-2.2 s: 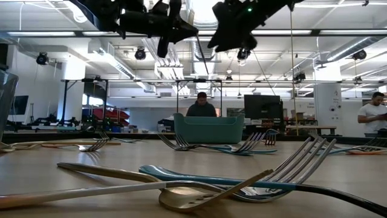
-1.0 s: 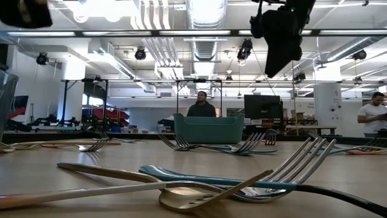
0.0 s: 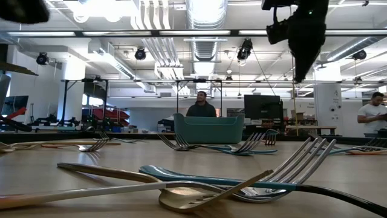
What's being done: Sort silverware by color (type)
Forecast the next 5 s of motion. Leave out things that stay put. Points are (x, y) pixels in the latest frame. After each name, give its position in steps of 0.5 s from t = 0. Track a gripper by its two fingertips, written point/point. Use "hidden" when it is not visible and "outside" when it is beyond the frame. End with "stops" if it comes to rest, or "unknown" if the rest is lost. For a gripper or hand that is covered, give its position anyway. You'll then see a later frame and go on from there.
fork with orange and white handle: (270, 140) (270, 140) (270, 140) (270, 140) (270, 140) (270, 140) (270, 140) (272, 140) (271, 136) (255, 115) (238, 94)
robot's left gripper: outside (63, 17)/(58, 8) (87, 38)/(86, 36) (88, 37)/(90, 38) (102, 26)/(105, 27) (105, 34)/(108, 36) (103, 31)/(105, 33) (104, 31)/(106, 33) (104, 31)/(106, 32) (104, 31)/(106, 32) (115, 30)/(116, 30)
robot's right gripper: (298, 80)/(298, 81) (279, 112)/(284, 110) (258, 124)/(265, 125) (267, 136)/(275, 135) (261, 138)/(270, 138) (262, 138)/(270, 138) (264, 137)/(272, 137) (273, 143)/(281, 143) (271, 142)/(273, 142) (263, 137)/(263, 137) (245, 102)/(245, 103)

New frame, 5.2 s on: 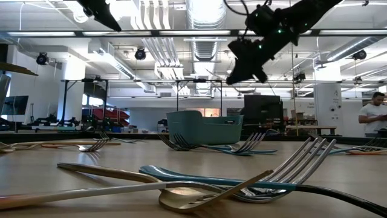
fork with orange and white handle: (232, 86) (214, 94) (204, 102) hidden hidden hidden hidden hidden hidden hidden hidden
robot's left gripper: (120, 32)/(121, 32) (130, 37)/(131, 37) (129, 38)/(130, 38) (120, 47)/(120, 46) (104, 79)/(102, 77) (120, 109)/(118, 107) (117, 133)/(114, 133) (117, 136)/(115, 136) (119, 136)/(116, 136) (117, 137)/(114, 137) (110, 145)/(107, 146)
robot's right gripper: (227, 82)/(227, 82) (211, 91)/(211, 91) (204, 101)/(205, 101) (205, 98)/(206, 99) (223, 76)/(225, 78) (246, 60)/(248, 63) (253, 67)/(255, 69) stops

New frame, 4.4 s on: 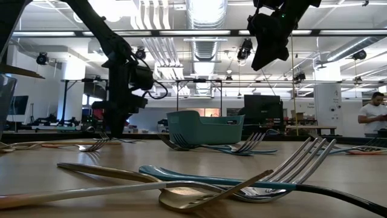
fork with blue handle: (116, 139) (114, 139) (112, 139) (131, 112) (168, 82) (189, 65) (196, 58) (197, 58) (208, 56) (226, 54) (244, 52)
robot's left gripper: (118, 136)/(116, 136) (110, 145)/(107, 145) (110, 144)/(110, 144) (129, 112)/(129, 112) (174, 75)/(174, 75) (188, 67)/(188, 67) (196, 57)/(196, 57) (197, 56)/(197, 56) (198, 56)/(198, 56) (197, 56)/(197, 56) (198, 56)/(200, 52)
robot's right gripper: (253, 68)/(255, 70) (253, 68)/(254, 70) (253, 68)/(254, 70) (257, 70)/(259, 72) (233, 52)/(235, 55) (216, 36)/(221, 42) (202, 46)/(207, 53) (198, 46)/(203, 52) (197, 52)/(201, 57) (198, 54)/(199, 54) (211, 55)/(212, 55)

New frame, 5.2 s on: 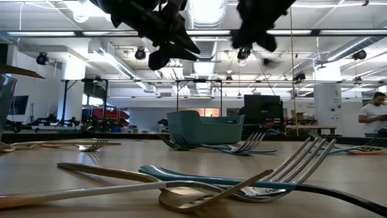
robot's left gripper: (196, 58)/(198, 53) (195, 59)/(197, 54) (189, 65)/(192, 61) (181, 72)/(183, 68) (173, 60)/(175, 55) (168, 35)/(169, 29) (167, 33)/(168, 27) (168, 32)/(169, 27) (169, 32)/(170, 26) (169, 33)/(170, 28) (167, 34)/(168, 29)
robot's right gripper: (234, 46)/(234, 46) outside outside outside outside outside outside outside outside outside outside

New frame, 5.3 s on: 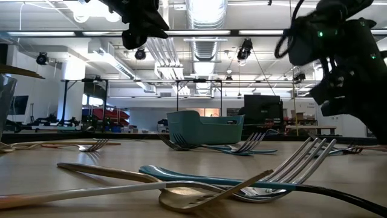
fork with orange and white handle: (381, 148) (336, 104) (227, 82) (209, 104) hidden hidden hidden hidden hidden hidden hidden
metal table knife: (128, 140) (128, 140) (128, 140) (128, 140) (128, 140) (128, 140) (128, 140) (126, 140) (124, 140) (122, 137) (118, 128)
robot's left gripper: (166, 35)/(167, 30) (165, 36)/(166, 31) (165, 36)/(167, 31) (164, 38)/(165, 33) (152, 58)/(154, 55) (127, 101)/(129, 101) (120, 132)/(121, 133) (119, 132)/(120, 134) (120, 139)/(121, 140) (120, 140)/(120, 140) (116, 130)/(116, 130)
robot's right gripper: outside (327, 101)/(326, 101) (219, 74)/(218, 74) (199, 108)/(199, 108) (202, 97)/(202, 95) (217, 80)/(217, 80) (225, 77)/(226, 77) stops

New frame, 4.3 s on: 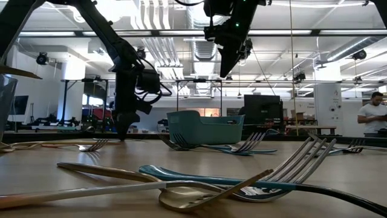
metal table knife: (123, 140) (119, 132) (124, 108) (145, 72) (161, 58) (165, 59) (170, 58) (176, 57) (175, 55) (175, 53) (174, 51)
robot's left gripper: (120, 139)/(121, 140) (115, 136)/(115, 136) (126, 105)/(126, 105) (151, 63)/(151, 63) (160, 58)/(160, 58) (167, 59)/(167, 59) (172, 56)/(172, 56) (179, 54)/(179, 54) (180, 50)/(180, 50) (180, 48)/(180, 48) (178, 48)/(178, 48)
robot's right gripper: (223, 77)/(224, 77) (223, 77)/(224, 77) (230, 79)/(231, 79) (209, 72)/(211, 73) (183, 51)/(186, 53) (178, 39)/(185, 46) (179, 40)/(186, 47) (179, 41)/(186, 47) (181, 42)/(186, 48) (185, 47)/(185, 47) (185, 46)/(185, 46)

